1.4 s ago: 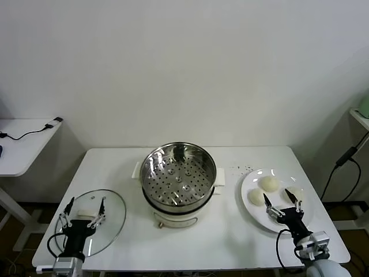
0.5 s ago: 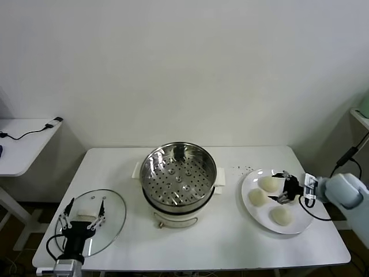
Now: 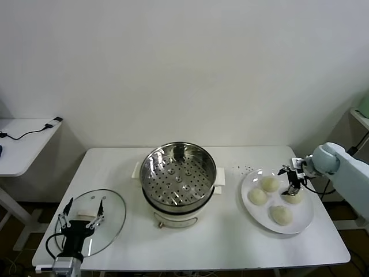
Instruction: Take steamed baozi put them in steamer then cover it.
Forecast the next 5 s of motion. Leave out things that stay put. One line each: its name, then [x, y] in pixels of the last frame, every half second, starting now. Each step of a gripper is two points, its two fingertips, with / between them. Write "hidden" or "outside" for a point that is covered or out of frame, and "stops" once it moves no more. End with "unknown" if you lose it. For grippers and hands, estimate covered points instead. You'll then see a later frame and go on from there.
white baozi: [269, 184] [269, 183] [268, 183] [261, 171] [245, 155] [207, 150] [183, 154] [181, 163] stops
robot's left gripper: [74, 198]/[101, 200] [72, 199]/[100, 201] [72, 200]/[100, 202] [70, 201]/[98, 203] [70, 204]/[98, 206] [73, 206]/[100, 208] stops
robot's right gripper: [278, 176]/[282, 195] [271, 175]/[275, 193] [269, 177]/[273, 191] [265, 171]/[270, 184] [234, 136]/[243, 148] [187, 136]/[203, 142] [172, 154]/[189, 155] [170, 162]/[190, 162] [172, 153]/[194, 154] [213, 131]/[229, 147] [253, 159]/[259, 179]

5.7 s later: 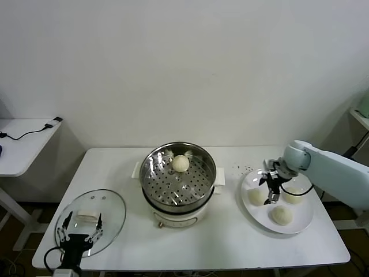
white baozi: [258, 197] [256, 187] [254, 177] [234, 150] [196, 141] [173, 156] [163, 176] [162, 180] stops
robot's left gripper: [73, 211]/[101, 213] [73, 212]/[101, 214] [74, 213]/[101, 215] [78, 213]/[105, 216] [80, 211]/[107, 214] [80, 210]/[108, 214] [80, 211]/[107, 215] [81, 210]/[108, 214] [82, 207]/[109, 211] [82, 208]/[109, 212] [82, 210]/[109, 214]
robot's right gripper: [261, 187]/[265, 206] [257, 190]/[260, 206] [256, 178]/[258, 193] [235, 135]/[237, 150] [190, 133]/[192, 148] [167, 159]/[169, 175] [163, 171]/[166, 188] [172, 160]/[176, 180] [223, 149]/[229, 169] [264, 180]/[270, 201] [277, 202]/[283, 223]

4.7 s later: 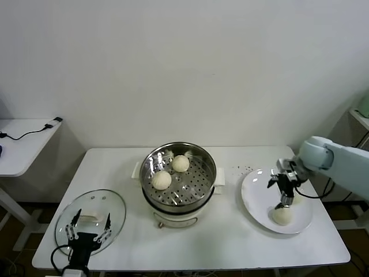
white baozi: [281, 215] [281, 215] [280, 212] [258, 175] [218, 155] [189, 171] [182, 186] [181, 190] [180, 194] stops
robot's left gripper: [82, 209]/[109, 213] [81, 211]/[108, 215] [82, 211]/[109, 215] [82, 212]/[109, 216] [83, 215]/[111, 219] [85, 218]/[111, 222] stops
robot's right gripper: [271, 192]/[277, 212] [278, 204]/[284, 225] [277, 205]/[282, 221] [253, 165]/[265, 180] [202, 147]/[220, 153] [175, 176]/[194, 175] [171, 195]/[190, 192] [168, 195]/[192, 192] [184, 164]/[207, 169] [247, 151]/[258, 170] [284, 178]/[291, 197]

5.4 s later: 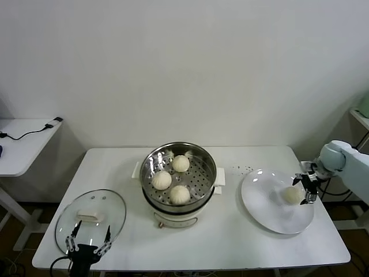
white baozi: [292, 195] [292, 194] [284, 183] [264, 172] [227, 161] [197, 157] [198, 172] [198, 176] stops
robot's left gripper: [83, 220]/[110, 224] [83, 221]/[109, 225] [83, 221]/[109, 226] [88, 221]/[114, 226] [94, 217]/[121, 222] [96, 215]/[122, 221] [96, 215]/[121, 220] [95, 214]/[121, 220] [92, 212]/[118, 217] [87, 209]/[114, 215] [81, 202]/[108, 210]
robot's right gripper: [294, 185]/[300, 204] [291, 186]/[297, 204] [289, 187]/[293, 201] [260, 153]/[263, 167] [215, 136]/[217, 151] [197, 152]/[201, 167] [199, 167]/[202, 182] [197, 165]/[201, 183] [200, 144]/[203, 164] [205, 126]/[197, 146] [224, 127]/[208, 139]

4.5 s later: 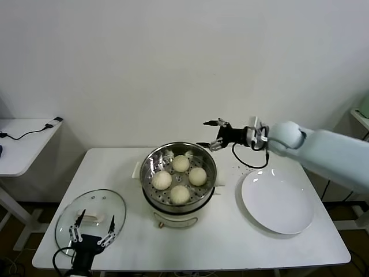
glass lid with white handle: [91, 223] [91, 223] [91, 223] [91, 223] [91, 223] [91, 223] [87, 222] [77, 207] [86, 184] [127, 171] [166, 171]
robot's left gripper: [87, 209]/[114, 215] [81, 202]/[108, 210] [81, 196]/[91, 212] [87, 206]/[91, 220] [86, 199]/[90, 212] [87, 195]/[92, 206] [88, 198]/[90, 201] [76, 187]/[76, 188] [77, 156]/[77, 158] [126, 145]/[126, 147] [165, 144]/[166, 146]
robot's right gripper: [205, 126]/[197, 146] [224, 127]/[208, 139] [257, 154]/[239, 160] [267, 167]/[248, 172] [272, 174]/[253, 179] [274, 178]/[255, 183] [273, 180]/[254, 186] [275, 179]/[255, 186] [273, 178]/[254, 185] [270, 178]/[251, 185] [273, 179]/[254, 186]

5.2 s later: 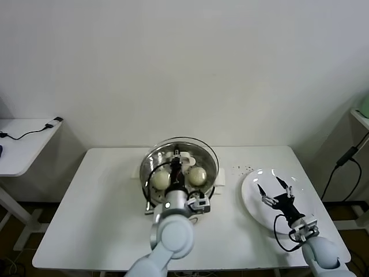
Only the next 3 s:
robot's left gripper: [176, 145]/[176, 147] [179, 149]/[179, 151] [176, 149]/[177, 151] [175, 152]/[176, 154] [171, 149]/[174, 162] [150, 149]/[159, 166] [97, 165]/[121, 176]

